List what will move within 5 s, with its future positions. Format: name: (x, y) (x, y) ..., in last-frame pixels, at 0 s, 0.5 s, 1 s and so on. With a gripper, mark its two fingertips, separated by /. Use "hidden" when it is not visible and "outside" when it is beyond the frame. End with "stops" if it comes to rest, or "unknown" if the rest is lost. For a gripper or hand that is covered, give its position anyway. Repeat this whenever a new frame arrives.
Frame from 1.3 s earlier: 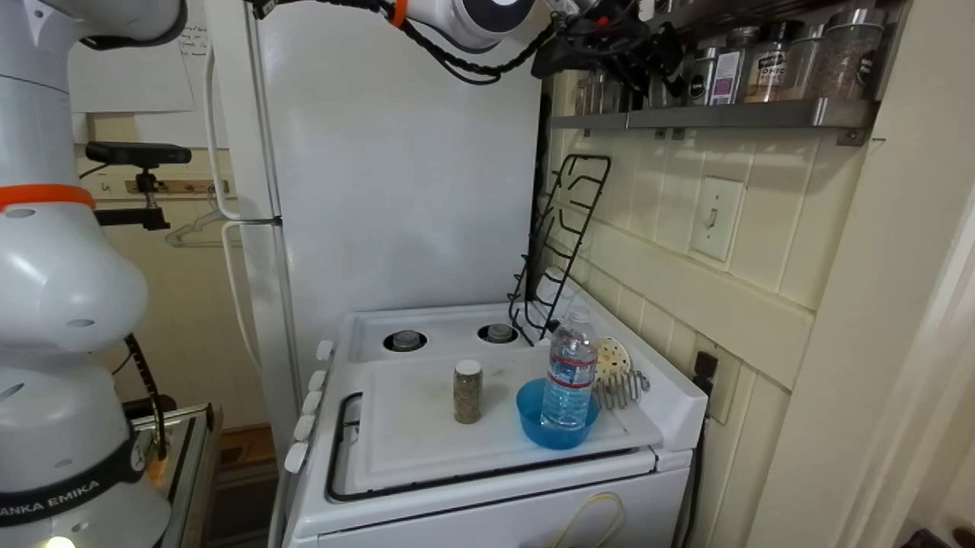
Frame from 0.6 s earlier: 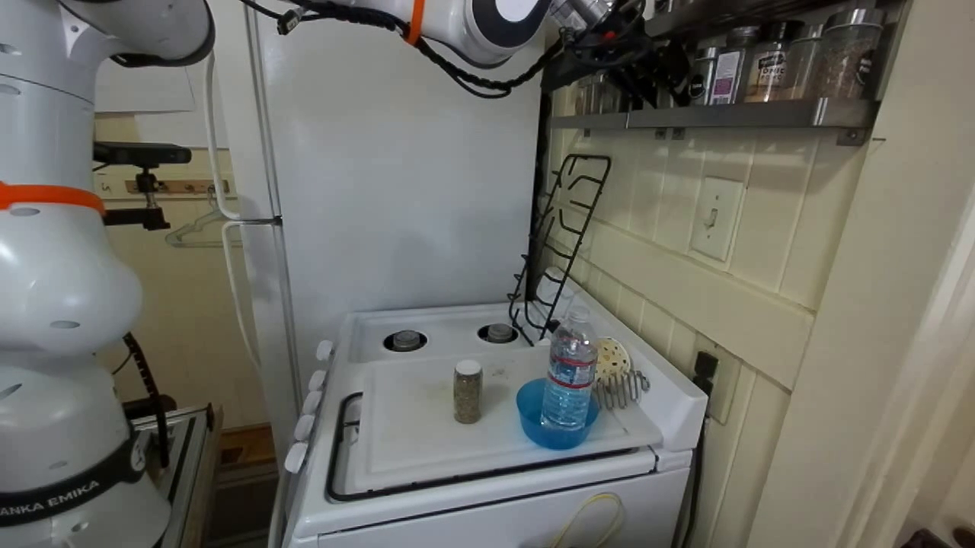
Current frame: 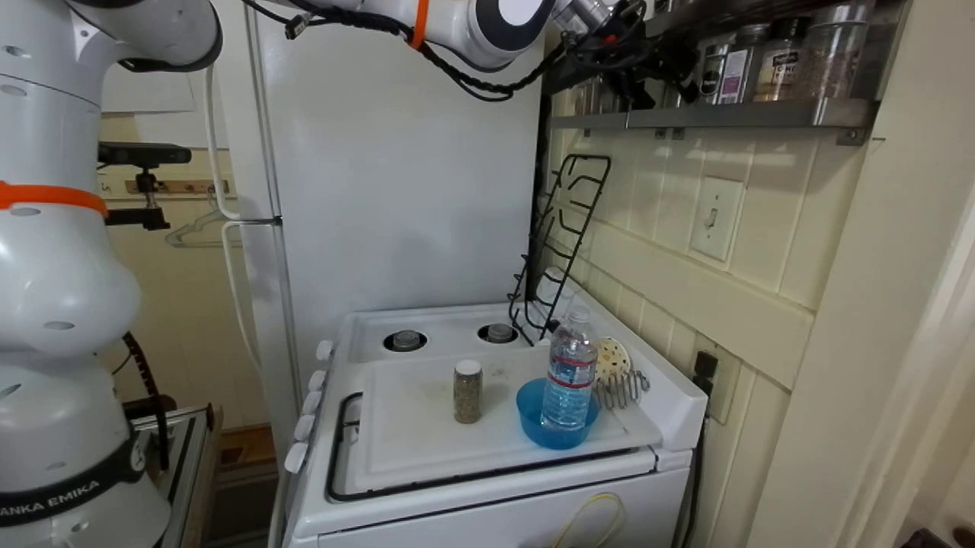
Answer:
gripper: (695, 105)/(654, 117) (696, 97)/(654, 108) (695, 91)/(654, 102) (693, 86)/(652, 99) (683, 88)/(643, 100) (685, 85)/(645, 95) (681, 80)/(643, 83) (690, 62)/(645, 72) (739, 41)/(665, 89) (766, 42)/(685, 96) (800, 58)/(721, 90)

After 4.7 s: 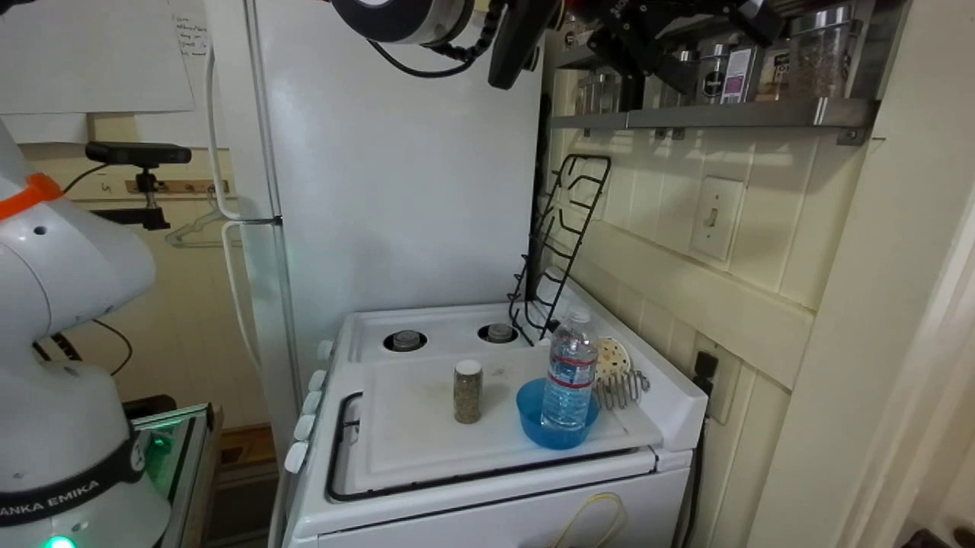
gripper: (774, 38)/(694, 87) (815, 64)/(735, 91) (815, 59)/(766, 69) (780, 50)/(775, 50) (764, 49)/(764, 50) (771, 78)/(770, 78) (796, 91)/(795, 91) (803, 73)/(802, 73) (821, 58)/(821, 58) (838, 55)/(837, 55) (844, 50)/(844, 50)

